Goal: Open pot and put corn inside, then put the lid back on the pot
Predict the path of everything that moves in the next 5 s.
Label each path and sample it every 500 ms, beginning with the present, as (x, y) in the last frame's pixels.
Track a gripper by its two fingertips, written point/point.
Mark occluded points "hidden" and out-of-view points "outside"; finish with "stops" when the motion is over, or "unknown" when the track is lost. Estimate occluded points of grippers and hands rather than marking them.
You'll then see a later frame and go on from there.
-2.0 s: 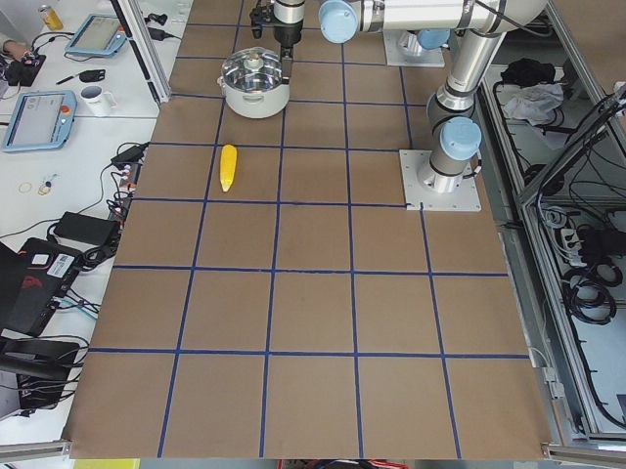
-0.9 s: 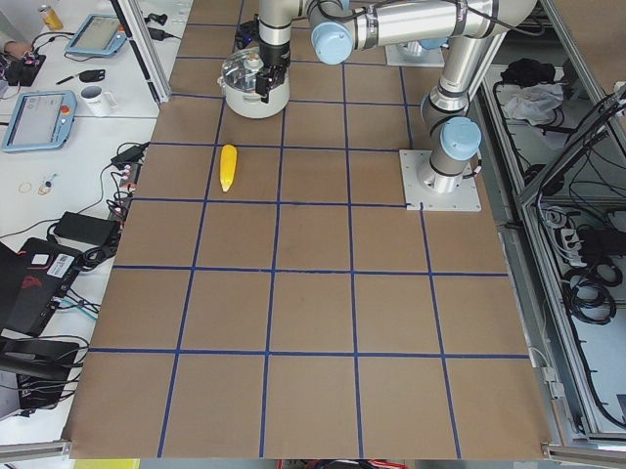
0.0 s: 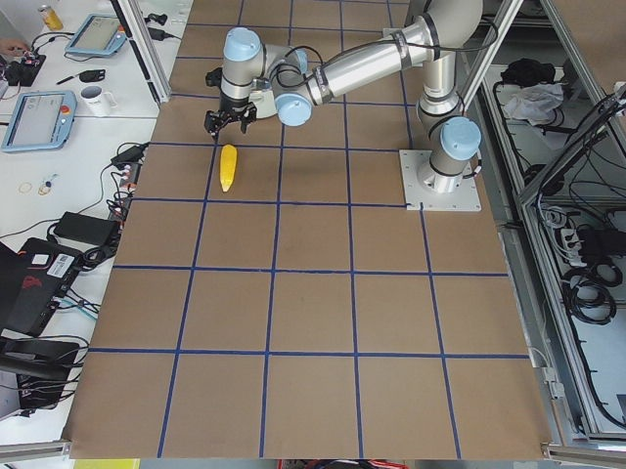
yellow corn cob: (228, 167) (228, 167) (228, 167) (228, 167) (227, 168) (226, 168) (228, 154) (232, 138) (237, 126) (242, 115) (244, 111)
robot's left gripper: (216, 140)/(242, 133) (215, 158)/(241, 153) (209, 162)/(235, 159) (209, 166)/(234, 163) (212, 169)/(236, 165) (217, 170)/(234, 167) (220, 156)/(232, 153) (227, 133)/(238, 130) (234, 126)/(244, 123) (237, 114)/(247, 112) (237, 113)/(247, 111)
robot's right gripper: outside outside outside outside outside outside outside (238, 37)/(243, 23) (243, 55)/(245, 39) (249, 62)/(250, 46) (250, 66)/(252, 52)

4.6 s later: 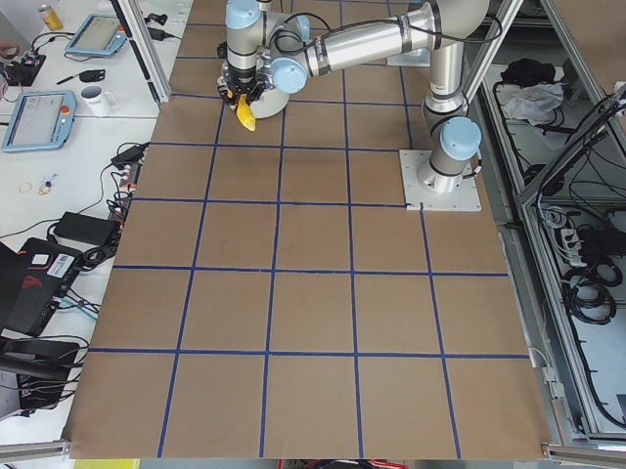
yellow corn cob: (244, 111) (244, 111) (244, 111) (244, 111) (244, 111) (243, 106) (241, 91) (240, 77) (244, 73) (249, 71) (252, 71)
robot's left gripper: (237, 113)/(247, 111) (237, 114)/(247, 112) (237, 114)/(247, 112) (237, 114)/(247, 112) (237, 113)/(247, 111) (237, 113)/(247, 111) (237, 111)/(247, 109) (233, 79)/(242, 79) (242, 60)/(251, 62) (247, 65)/(256, 66) (247, 67)/(257, 68)
robot's right gripper: (250, 64)/(252, 50) (250, 66)/(252, 52) (249, 66)/(252, 53) (250, 67)/(252, 56) (249, 66)/(251, 57) (248, 63)/(250, 55) (251, 36)/(253, 29) (263, 14)/(265, 6) (269, 3)/outside outside outside

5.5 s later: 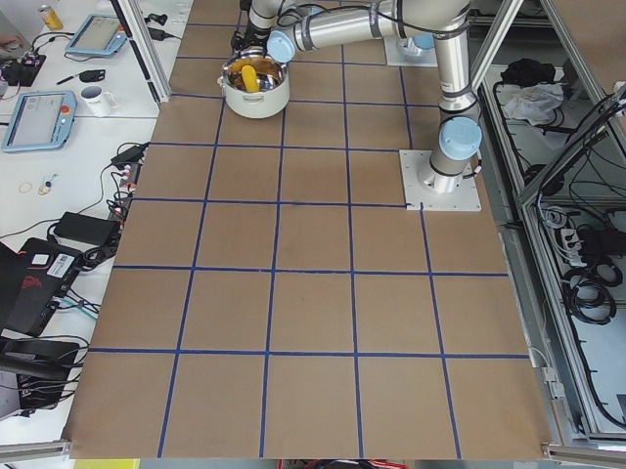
glass pot lid: hidden hidden hidden (253, 40) (253, 48) (252, 57) (251, 65) stops
robot's left gripper: (240, 58)/(263, 57) (251, 52)/(273, 45) (261, 60)/(277, 47) (276, 68)/(284, 50) (287, 79)/(293, 62) stops
robot's right gripper: outside outside (248, 5)/outside (249, 36)/(251, 29) (249, 52)/(251, 44) (247, 56)/(249, 49) (247, 60)/(248, 52) stops

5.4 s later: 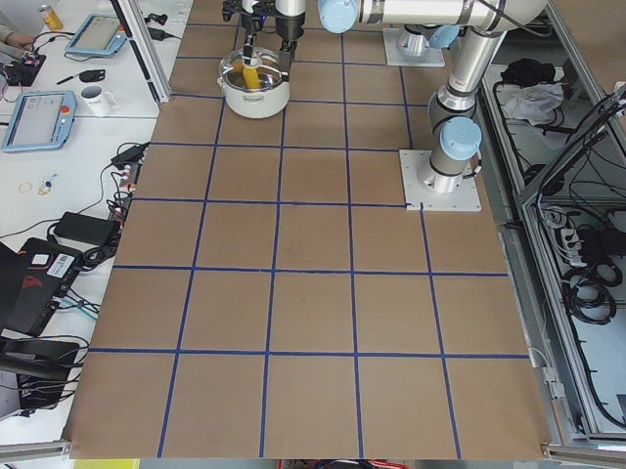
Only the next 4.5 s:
robot's right gripper: (247, 64)/(250, 57) (248, 65)/(251, 57) (250, 65)/(252, 57) (250, 65)/(252, 57) (254, 39)/(257, 25) (282, 1)/outside outside stops

